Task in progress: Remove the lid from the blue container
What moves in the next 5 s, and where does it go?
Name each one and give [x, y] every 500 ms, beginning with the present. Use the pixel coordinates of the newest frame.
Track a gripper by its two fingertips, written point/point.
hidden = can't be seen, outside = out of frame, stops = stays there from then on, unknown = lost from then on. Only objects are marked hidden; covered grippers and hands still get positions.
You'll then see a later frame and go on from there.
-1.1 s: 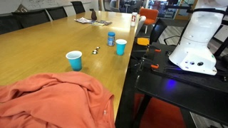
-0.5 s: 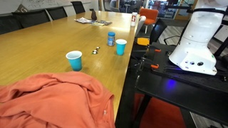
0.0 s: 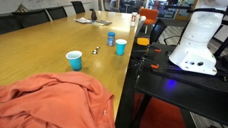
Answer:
gripper: outside outside [119, 3]/[111, 3] [117, 15]/[109, 16] [116, 23]/[108, 25] [116, 24]/[108, 26] [116, 28]/[109, 29] [116, 31]/[108, 33] [115, 33]/[107, 34] stops

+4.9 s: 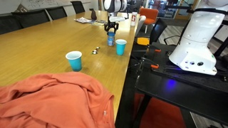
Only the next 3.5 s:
blue jar lid: [111, 34] [111, 29] [111, 24] [114, 27] [117, 33] [119, 37] stops
gripper: [114, 34]/[108, 35] [114, 30]/[108, 30] [114, 24]/[107, 24] [119, 24]/[112, 23] [122, 32]/[116, 31] [122, 39]/[116, 38] [121, 35]/[114, 34] [121, 23]/[113, 22]

